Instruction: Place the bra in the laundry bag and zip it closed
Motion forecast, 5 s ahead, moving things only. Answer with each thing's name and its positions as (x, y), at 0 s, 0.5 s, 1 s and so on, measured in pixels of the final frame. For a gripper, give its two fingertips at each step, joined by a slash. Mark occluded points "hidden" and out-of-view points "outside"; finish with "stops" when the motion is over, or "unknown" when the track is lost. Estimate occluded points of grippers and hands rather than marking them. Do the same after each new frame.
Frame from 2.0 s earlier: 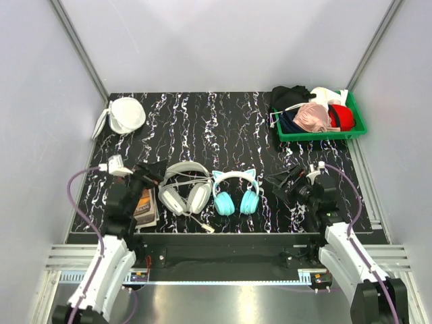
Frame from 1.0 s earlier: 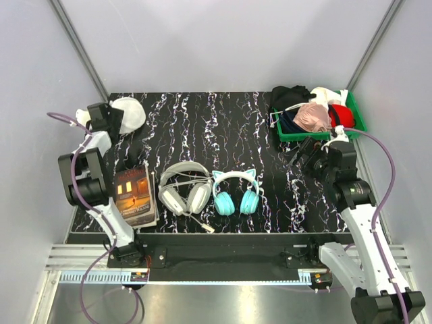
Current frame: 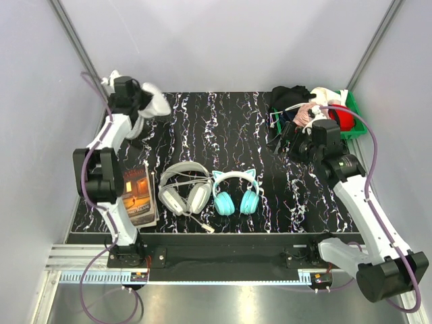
white mesh laundry bag: (150, 106) (189, 113) (210, 123) (211, 123) (215, 121) (219, 112) (224, 119) (239, 124) (246, 125) (250, 130) (252, 137)
robot's left gripper: (150, 95)/(150, 95) (188, 103)/(188, 103) (205, 112)/(205, 112) (212, 109)/(212, 109) (214, 110)/(214, 110) (217, 96)/(217, 96) (214, 113)/(217, 107) (230, 124)/(251, 133) (235, 125)/(243, 130) (224, 110)/(224, 110) (221, 135)/(221, 135)
robot's right gripper: (268, 145)/(287, 152) (258, 145)/(275, 150) (234, 125)/(245, 136) (227, 122)/(231, 129) (229, 116)/(235, 130) (231, 114)/(234, 127) (236, 116)/(236, 116) (245, 118)/(245, 118) (247, 119)/(247, 119) (256, 104)/(272, 115) (260, 111)/(278, 120)

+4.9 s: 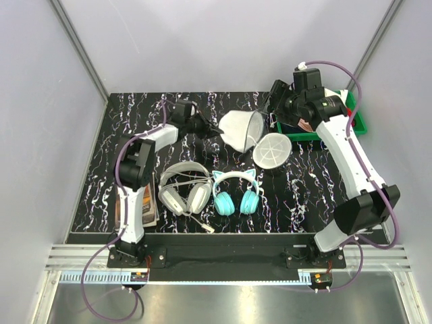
white mesh laundry bag: (252, 137) (249, 139) (245, 140) (234, 140) (228, 139) stops
pink satin bra: (313, 118) (313, 118) (313, 118) (313, 118) (313, 119) (313, 118) (311, 121) (295, 164) (302, 187) (297, 189) (304, 184)
robot's left gripper: (222, 132)/(222, 132) (192, 139)/(207, 130) (219, 126)/(238, 127) (206, 130)/(212, 130) (187, 120)/(205, 119) (198, 118)/(216, 117) (222, 127)/(240, 125) (243, 140)/(258, 141) (269, 169)/(277, 184) (279, 180)/(282, 193) (291, 171)/(291, 171)
robot's right gripper: (260, 110)/(278, 119) (276, 112)/(293, 123) (308, 110)/(324, 124) (310, 101)/(325, 112) (306, 107)/(320, 113) (314, 110)/(314, 110) (323, 105)/(323, 105) (318, 143)/(318, 143) (313, 168)/(313, 168) (306, 172)/(306, 172) (320, 173)/(320, 173)

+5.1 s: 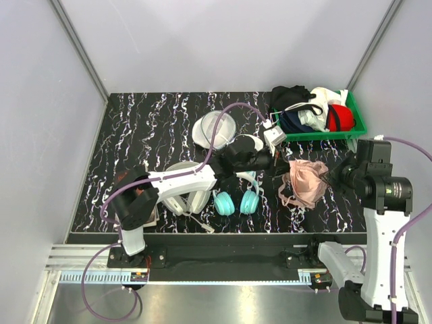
pink satin bra: (306, 182) (304, 182) (300, 185) (298, 179) (298, 177) (296, 177) (296, 177) (294, 177) (293, 178) (287, 179) (286, 179)
robot's left gripper: (296, 168)/(296, 168) (304, 178)/(304, 178) (291, 176)/(291, 176) (282, 174)/(286, 170) (275, 178)/(285, 174) (270, 176)/(282, 173) (276, 172)/(283, 170) (278, 171)/(283, 171) (279, 180)/(283, 179) (271, 172)/(281, 174) (267, 160)/(277, 161)
robot's right gripper: (322, 176)/(322, 176) (324, 182)/(324, 182) (313, 179)/(313, 179) (307, 165)/(307, 165) (306, 160)/(306, 160) (299, 158)/(303, 163) (300, 163)/(309, 171) (296, 181)/(297, 182) (289, 191)/(290, 192) (290, 164)/(307, 179) (289, 162)/(306, 175)

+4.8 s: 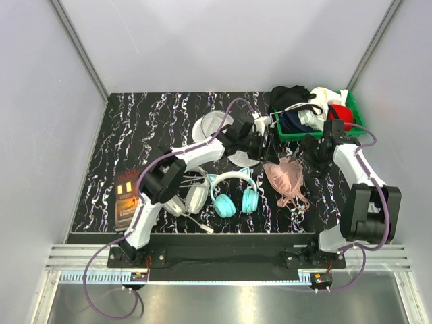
pink satin bra: (286, 179) (286, 179) (286, 179) (287, 179) (287, 179) (286, 178) (281, 175) (278, 177) (276, 178) stops
robot's left gripper: (269, 161)/(279, 162) (262, 166)/(273, 163) (266, 175)/(276, 171) (270, 186)/(277, 182) (274, 187)/(278, 184) (274, 184)/(274, 184) (270, 174)/(270, 174) (268, 178)/(268, 178) (273, 174)/(273, 174) (274, 170)/(274, 170) (276, 167)/(278, 166)
robot's right gripper: (291, 161)/(308, 174) (287, 162)/(304, 175) (287, 166)/(303, 180) (288, 165)/(305, 179) (288, 166)/(304, 181) (289, 170)/(305, 184) (274, 185)/(289, 191) (266, 181)/(283, 182) (267, 178)/(281, 177) (273, 175)/(283, 175) (279, 172)/(279, 172)

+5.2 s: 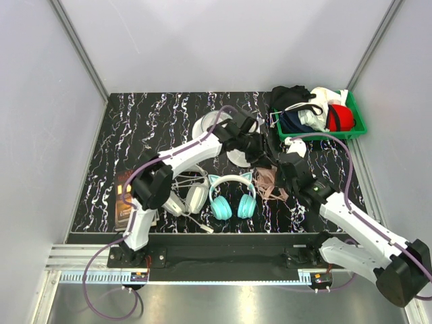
pink satin bra: (273, 180) (276, 177) (264, 192) (262, 204) (261, 207) (260, 207) (267, 203) (278, 194) (280, 184) (279, 178) (280, 178)
robot's left gripper: (272, 166)/(276, 164) (256, 146)/(263, 148) (249, 173)/(250, 183) (245, 176)/(243, 187) (248, 176)/(246, 187) (260, 181)/(258, 186) (264, 183)/(264, 183) (288, 174)/(288, 174) (277, 161)/(277, 161) stops
robot's right gripper: (278, 174)/(278, 174) (285, 174)/(285, 174) (271, 191)/(271, 191) (268, 203)/(268, 203) (267, 205)/(267, 205) (267, 205)/(267, 205) (277, 203)/(277, 203) (285, 201)/(309, 212) (294, 191)/(315, 205) (290, 192)/(309, 207) (297, 196)/(306, 203)

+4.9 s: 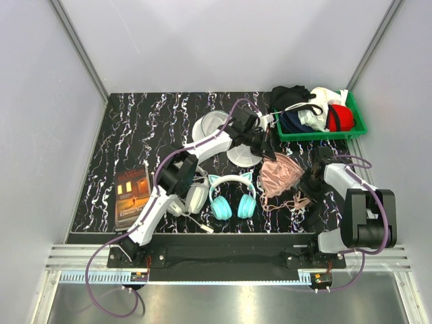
pink satin bra: (280, 178) (282, 180) (288, 188) (290, 190) (285, 187) (280, 182) (281, 183) (284, 187) (285, 189) (282, 185) (280, 180)
robot's left gripper: (275, 159)/(275, 159) (277, 164)/(277, 164) (283, 170)/(283, 170) (279, 175)/(280, 175) (271, 173)/(271, 173) (269, 170)/(269, 170) (269, 170)/(269, 170) (269, 173)/(269, 173) (276, 176)/(276, 176) (274, 170)/(274, 170) (270, 165)/(270, 165)
robot's right gripper: (295, 195)/(308, 205) (300, 199)/(300, 199) (291, 185)/(291, 185) (285, 178)/(287, 179) (288, 170)/(302, 184) (295, 190)/(304, 203) (301, 195)/(301, 195) (312, 184)/(312, 184) (290, 180)/(290, 180) (281, 181)/(290, 189) (285, 177)/(299, 192)

